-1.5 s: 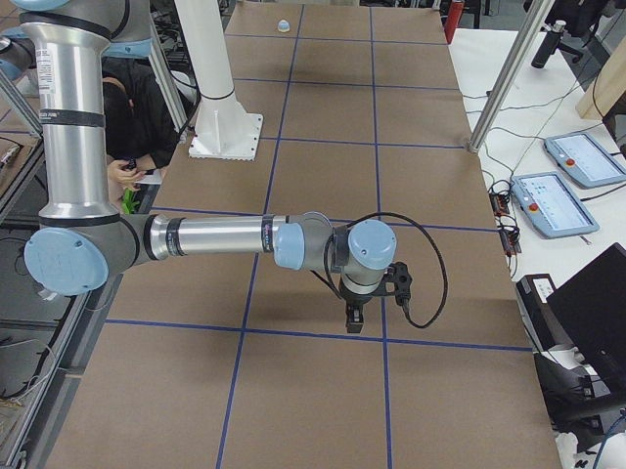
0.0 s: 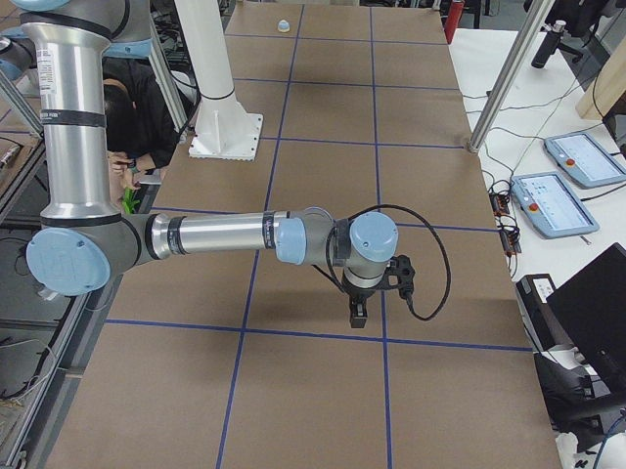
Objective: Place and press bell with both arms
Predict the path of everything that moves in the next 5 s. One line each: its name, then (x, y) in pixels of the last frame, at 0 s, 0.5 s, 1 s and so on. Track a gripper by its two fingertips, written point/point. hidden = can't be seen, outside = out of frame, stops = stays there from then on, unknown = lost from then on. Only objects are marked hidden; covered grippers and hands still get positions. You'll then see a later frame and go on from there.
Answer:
robot's left gripper: outside outside/(335, 4) (311, 14)/(323, 28) (302, 21)/(318, 30) (295, 19)/(311, 25) (287, 19)/(303, 23) (282, 20)/(297, 23) (278, 22)/(293, 25) (277, 22)/(292, 25) stops

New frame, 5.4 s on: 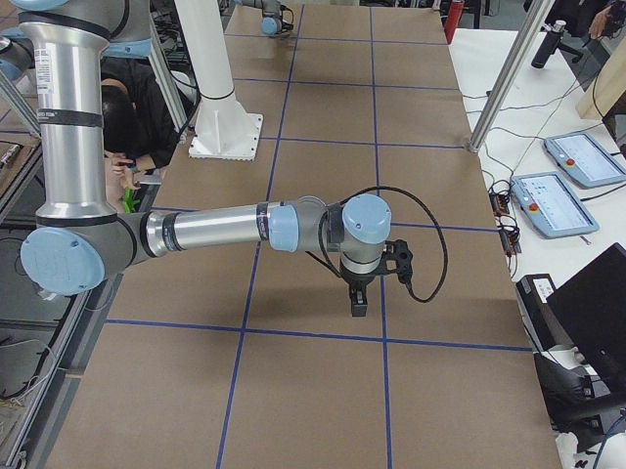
small blue and white bell: hidden hidden hidden hidden hidden hidden hidden (359, 48) (370, 76) (373, 110) (371, 130)
robot's left gripper: (273, 24)/(288, 27) (274, 24)/(288, 27) (276, 19)/(286, 21) (274, 3)/(285, 6) (274, 0)/(284, 6) (302, 17)/(312, 24) (332, 22)/(340, 31) (357, 38)/(364, 48) (376, 73)/(379, 82) (377, 110)/(378, 119) (376, 134)/(373, 144)

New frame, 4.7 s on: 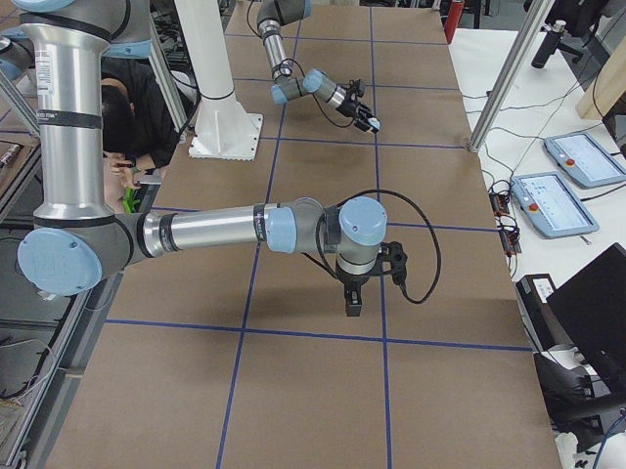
small blue and white bell: (373, 125) (371, 134) (369, 142) stops
robot's left gripper: (377, 123)/(377, 132) (375, 138)/(373, 147) (375, 140)/(372, 149) (378, 134)/(374, 146) (397, 118)/(393, 130) (408, 88)/(404, 101) (401, 54)/(395, 66) (388, 37)/(382, 47) (383, 31)/(376, 42) stops
robot's right gripper: (348, 275)/(351, 309) (351, 271)/(355, 304) (351, 270)/(355, 304) (355, 267)/(359, 301) (374, 248)/(380, 280) (400, 190)/(405, 215) (397, 145)/(397, 164) (384, 125)/(384, 129) (379, 127)/(379, 127) (373, 133)/(373, 133) (371, 135)/(371, 135)

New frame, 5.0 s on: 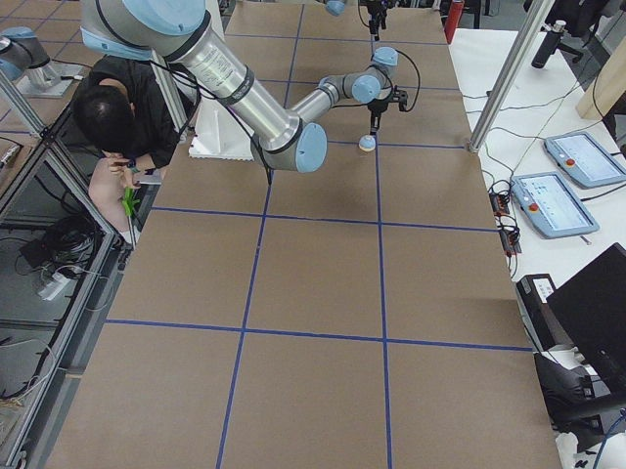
robot's left gripper: (383, 31)/(376, 42) (383, 31)/(377, 42) (383, 31)/(377, 42) (383, 31)/(377, 42) (383, 22)/(377, 32) outside/(375, 8) outside/(369, 0) outside outside stops
robot's right gripper: (371, 135)/(371, 135) (370, 138)/(370, 138) (370, 140)/(370, 140) (374, 129)/(374, 130) (379, 120)/(379, 130) (384, 154)/(389, 172) (379, 206)/(385, 229) (364, 254)/(371, 282) (356, 268)/(360, 298) (341, 275)/(341, 307) (327, 287)/(328, 322)

